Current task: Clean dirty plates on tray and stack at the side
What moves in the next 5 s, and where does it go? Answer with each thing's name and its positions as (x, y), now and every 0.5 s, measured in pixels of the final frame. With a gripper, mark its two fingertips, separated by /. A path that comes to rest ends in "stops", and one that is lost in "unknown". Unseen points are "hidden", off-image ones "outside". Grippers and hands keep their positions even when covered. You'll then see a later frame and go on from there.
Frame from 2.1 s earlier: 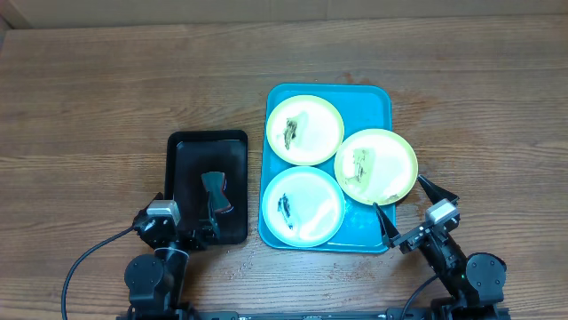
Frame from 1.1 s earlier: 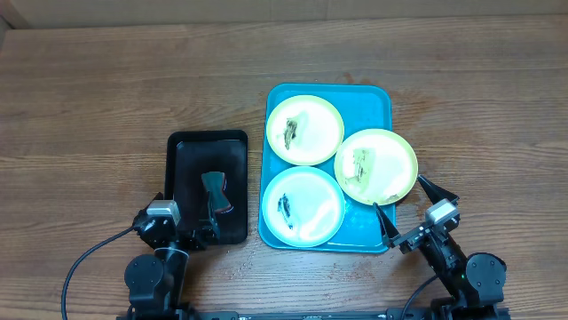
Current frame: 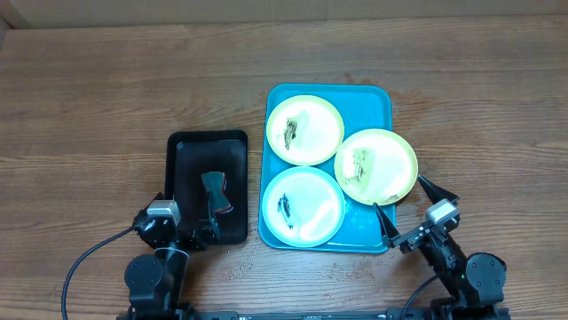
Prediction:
light blue plate: (304, 206) (304, 206) (304, 206) (304, 206) (304, 206) (305, 206) (307, 206) (309, 202) (311, 197) stops
yellow plate with faint smear: (376, 166) (376, 166) (376, 166) (376, 166) (376, 166) (377, 165) (379, 164) (381, 161) (384, 158) stops
robot's left gripper: (162, 194)/(207, 193) (165, 185)/(211, 187) (185, 182)/(227, 193) (195, 174)/(233, 165) (201, 164)/(238, 155) (201, 165)/(238, 157) (200, 177)/(244, 173) (201, 190)/(239, 178) (217, 191)/(223, 190) (202, 190)/(225, 184) (217, 197)/(217, 197)
robot's right gripper: (375, 203)/(417, 177) (375, 202)/(418, 176) (375, 208)/(412, 179) (367, 172)/(401, 167) (337, 210)/(369, 208) (338, 211)/(353, 209) (346, 204)/(346, 204) (350, 198)/(350, 198) stops

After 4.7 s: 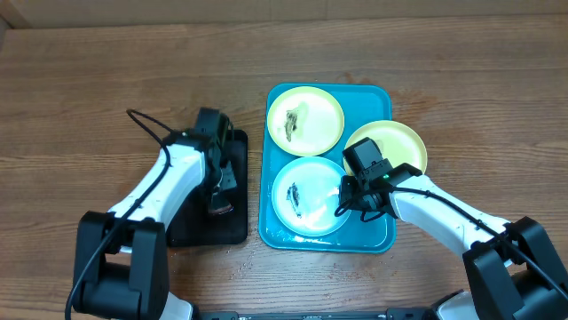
green and red sponge: (218, 196) (219, 196) (220, 197) (230, 165) (294, 182) (307, 192) (306, 198) (306, 209) (288, 186) (317, 193) (326, 213)
robot's left gripper: (205, 193)/(222, 189) (220, 188)/(220, 188) (217, 195)/(217, 195) (225, 160)/(225, 160) (308, 172)/(308, 171) (282, 183)/(282, 183) (314, 191)/(315, 191) (301, 213)/(302, 213) (278, 178)/(279, 178) (326, 188)/(326, 188) (330, 215)/(330, 215)

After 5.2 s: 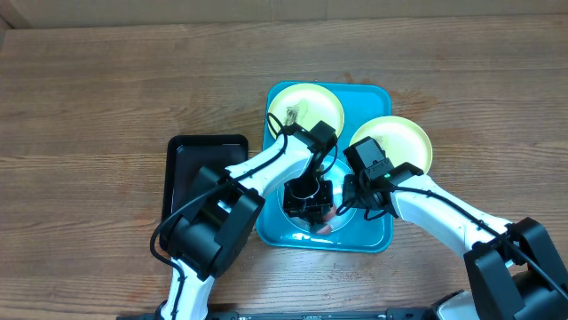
light blue plate: (318, 195) (313, 192) (317, 190) (320, 189) (320, 189) (319, 189) (296, 179) (257, 162) (224, 167) (214, 167) (216, 172)
green and red sponge: (322, 220) (287, 204) (305, 177) (339, 199) (293, 185) (238, 187) (214, 195) (217, 200) (217, 202) hidden hidden
robot's left gripper: (317, 224)/(318, 224) (277, 204)/(277, 204) (309, 171)/(309, 171) (344, 198)/(345, 198) (299, 186)/(300, 186) (209, 167)/(209, 167) (197, 201)/(224, 193) (158, 161)/(205, 141) (143, 165)/(193, 143) stops
robot's right gripper: (357, 194)/(357, 194) (352, 195)/(352, 195) (357, 194)/(357, 194) (361, 193)/(361, 193) (360, 193)/(360, 193) (360, 193)/(360, 193) (360, 195)/(360, 195) (311, 134)/(311, 134) (260, 152)/(261, 152) (248, 157)/(248, 157) (243, 165)/(243, 165)

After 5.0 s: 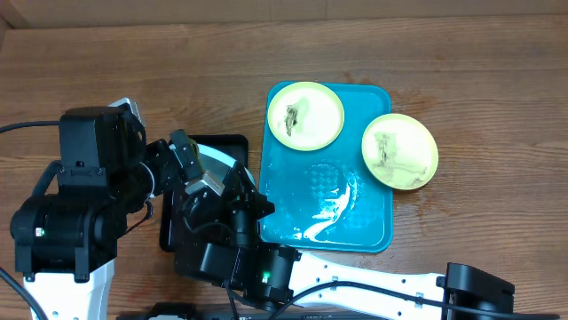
light blue plate: (216, 172) (216, 172) (216, 171) (269, 128) (422, 101) (492, 146) (482, 163) stops
yellow plate with faint smear: (400, 151) (400, 151) (400, 151) (400, 151) (400, 151) (400, 151) (400, 151) (400, 152) (392, 155) (366, 164) (339, 183)
robot's left gripper: (144, 168)/(194, 146) (144, 168)/(194, 146) (144, 168)/(194, 146) (144, 168)/(194, 146) (144, 168)/(194, 146) (145, 167)/(195, 145) (147, 166)/(197, 144) (151, 163)/(200, 141) (155, 158)/(203, 136) (163, 153)/(211, 135) (159, 166)/(209, 149)
robot's right gripper: (243, 165)/(243, 165) (243, 165)/(243, 165) (243, 165)/(243, 164) (306, 128)/(306, 128) (473, 116)/(473, 117) (515, 186)/(515, 186) (478, 155)/(489, 168) (422, 168)/(437, 177) (427, 174)/(427, 174) (398, 178)/(398, 178) (368, 192)/(373, 193)

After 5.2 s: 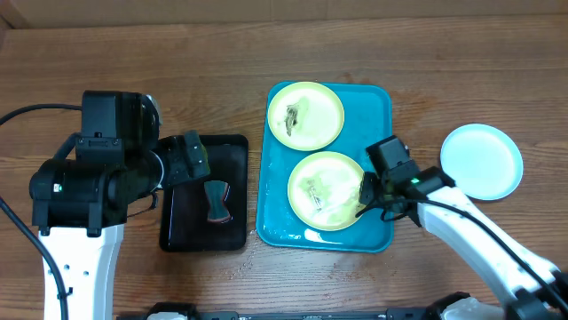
green and red sponge: (217, 202) (217, 202) (219, 203) (216, 196) (212, 199) (221, 172) (243, 150) (253, 150) stops
black tray: (204, 193) (204, 193) (205, 193) (206, 194) (204, 202) (203, 207) stops
robot's left gripper: (153, 169)/(202, 152) (188, 187)/(216, 178) (220, 200)/(220, 200) (209, 184)/(209, 184) (210, 190)/(210, 190) (212, 155)/(212, 155) (250, 137)/(250, 137) stops
robot's right gripper: (369, 189)/(378, 190) (377, 172)/(389, 173) (372, 177)/(384, 178) (378, 173)/(390, 174) (375, 177)/(394, 180) (362, 175)/(379, 177) (359, 173)/(366, 173) (361, 184)/(381, 186) (350, 161)/(374, 150) (363, 175)/(363, 175) (363, 183)/(371, 182)

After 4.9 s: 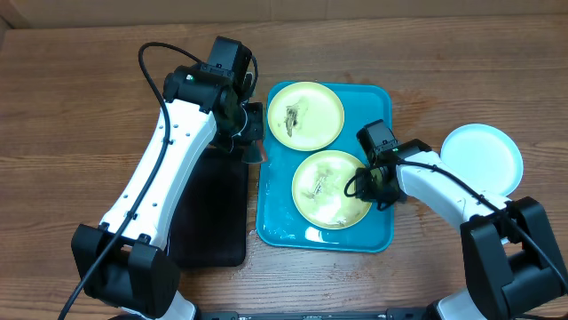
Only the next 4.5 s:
yellow plate with dark smear: (305, 116) (304, 111) (304, 108) (304, 108) (304, 108) (304, 108) (304, 106) stops
yellow plate with faint smear: (333, 189) (328, 182) (327, 181) (327, 181) (327, 181) (328, 181) stops
green and red sponge: (253, 150) (266, 152) (323, 175) (310, 177) (320, 184) (343, 196) (326, 188) (308, 180) (319, 183) (350, 194)
robot's left gripper: (251, 136)/(252, 136) (265, 139)/(266, 139) (322, 161)/(322, 161) (296, 167)/(296, 167) (326, 163)/(326, 163) (351, 186)/(351, 186) (316, 200)/(316, 200) (286, 173)/(286, 173) (332, 163)/(333, 163) (358, 188)/(358, 188)
robot's right gripper: (365, 191)/(373, 191) (367, 180)/(367, 180) (367, 184)/(367, 184) (367, 184)/(367, 184) (368, 186)/(368, 186) (368, 186)/(368, 186) (365, 186)/(366, 186) (361, 186)/(362, 186) (366, 185)/(366, 185) (368, 185)/(369, 185)

